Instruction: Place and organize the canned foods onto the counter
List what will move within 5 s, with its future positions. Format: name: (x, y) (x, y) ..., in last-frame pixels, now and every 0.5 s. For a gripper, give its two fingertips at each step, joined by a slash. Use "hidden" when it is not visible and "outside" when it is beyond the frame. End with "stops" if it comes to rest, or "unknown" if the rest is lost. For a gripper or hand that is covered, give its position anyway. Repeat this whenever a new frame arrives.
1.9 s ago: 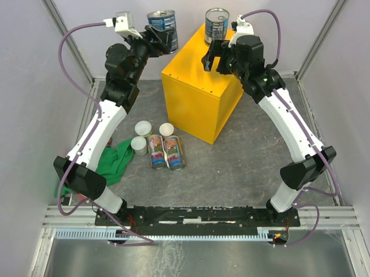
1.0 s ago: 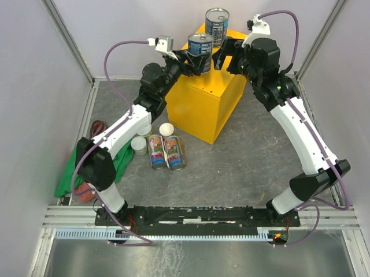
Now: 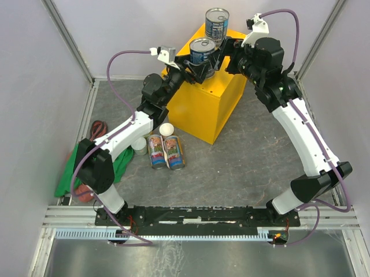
wide blue-labelled metal can: (202, 58) (207, 62) (208, 62) (208, 62) (211, 62) (215, 66) (217, 64) (229, 54) (238, 41) (238, 35) (239, 32)
robot's left gripper: (197, 55)/(212, 61) (202, 58)/(217, 66) (204, 61)/(218, 70) (204, 61)/(218, 72) (204, 67)/(218, 78) (207, 70)/(220, 82) (205, 82)/(217, 94) (198, 83)/(212, 94) (194, 85)/(209, 94) (192, 87)/(207, 97) (191, 88)/(206, 98)
robot's right gripper: (208, 56)/(229, 56) (201, 61)/(221, 59) (201, 62)/(222, 60) (199, 58)/(221, 56) (201, 54)/(223, 53) (206, 66)/(228, 63) (207, 63)/(229, 60) (219, 53)/(241, 52) (230, 38)/(252, 39) (229, 34)/(250, 36) (229, 34)/(250, 35)

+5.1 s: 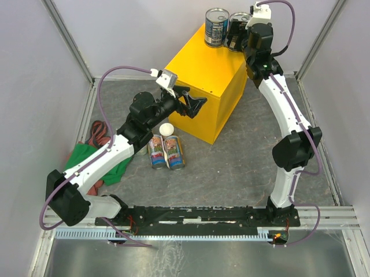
robot's left gripper: (190, 88)/(206, 98) (190, 89)/(206, 100) (186, 88)/(203, 96) (170, 91)/(190, 93) (157, 111)/(175, 108) (143, 131)/(160, 124) (137, 135)/(153, 127) (134, 138)/(150, 130) (134, 143)/(150, 135) stops
robot's right gripper: (229, 34)/(250, 35) (229, 45)/(250, 46) (233, 50)/(255, 52) (228, 62)/(252, 62) (208, 98)/(230, 92) (184, 138)/(204, 126) (169, 151)/(189, 144) (163, 147)/(182, 143) (164, 143)/(182, 140) (165, 143)/(183, 141) (165, 146)/(181, 143)

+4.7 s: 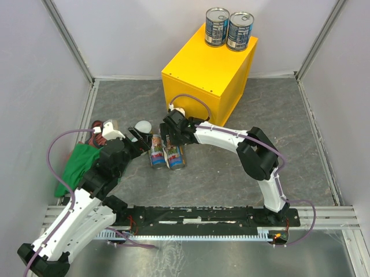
tall blue and orange can: (174, 152) (174, 152) (176, 155) (180, 158) (183, 158) (181, 157) (179, 151) (171, 130) (167, 99) (170, 75) (184, 54)
robot's right gripper: (165, 145)/(183, 142) (166, 146)/(179, 144) (168, 148)/(180, 146) (172, 150)/(185, 146) (175, 151)/(188, 146) (174, 155)/(186, 148) (174, 153)/(187, 144) (164, 129)/(177, 119) (161, 97)/(177, 85) (159, 70)/(176, 60) (180, 44)/(198, 38)

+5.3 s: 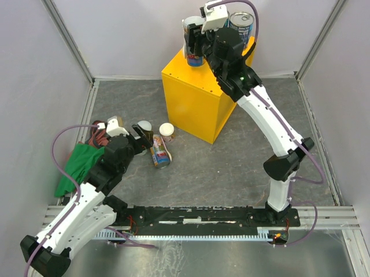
tall blue and orange can: (194, 42) (196, 38) (196, 35) (196, 35) (199, 36) (203, 35) (205, 34) stops
robot's left gripper: (134, 138)/(151, 132) (131, 136)/(148, 130) (128, 135)/(145, 128) (126, 135)/(144, 128) (127, 135)/(144, 128) (126, 135)/(143, 128) (126, 135)/(143, 128) (127, 135)/(143, 128) (126, 139)/(140, 129) (122, 146)/(135, 135) (119, 149)/(132, 137)
robot's right gripper: (186, 34)/(203, 30) (187, 31)/(203, 27) (190, 29)/(204, 25) (194, 32)/(206, 29) (197, 33)/(208, 30) (203, 31)/(214, 29) (197, 34)/(219, 30) (195, 40)/(219, 34) (166, 84)/(190, 71) (151, 131)/(172, 116) (150, 150)/(167, 139)

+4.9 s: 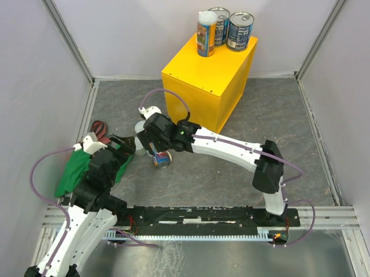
tall blue and orange can: (160, 151) (160, 151) (160, 151) (160, 151) (160, 151) (168, 156) stops
robot's right gripper: (149, 150)/(167, 139) (148, 149)/(165, 140) (150, 149)/(167, 141) (150, 149)/(166, 141) (153, 148)/(164, 142) (161, 153)/(171, 146) (164, 152)/(173, 146) (160, 148)/(169, 142) (155, 155)/(170, 143) (157, 158)/(170, 146) (160, 154)/(167, 148)

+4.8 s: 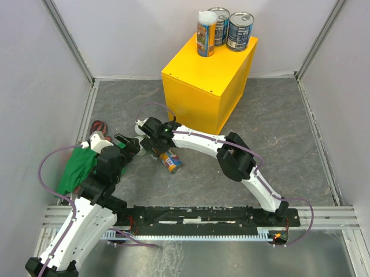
tall blue and orange can: (168, 158) (170, 159) (161, 148) (159, 144) (160, 141) (159, 141) (158, 141) (158, 141) (158, 141) (159, 141) (162, 144)
robot's right gripper: (156, 157)/(168, 146) (160, 156)/(169, 147) (157, 147)/(167, 138) (158, 131)/(159, 131) (151, 113)/(157, 108) (152, 132)/(165, 121) (150, 142)/(162, 129) (147, 144)/(157, 129) (147, 144)/(157, 129) (145, 145)/(154, 130) (148, 145)/(155, 134)

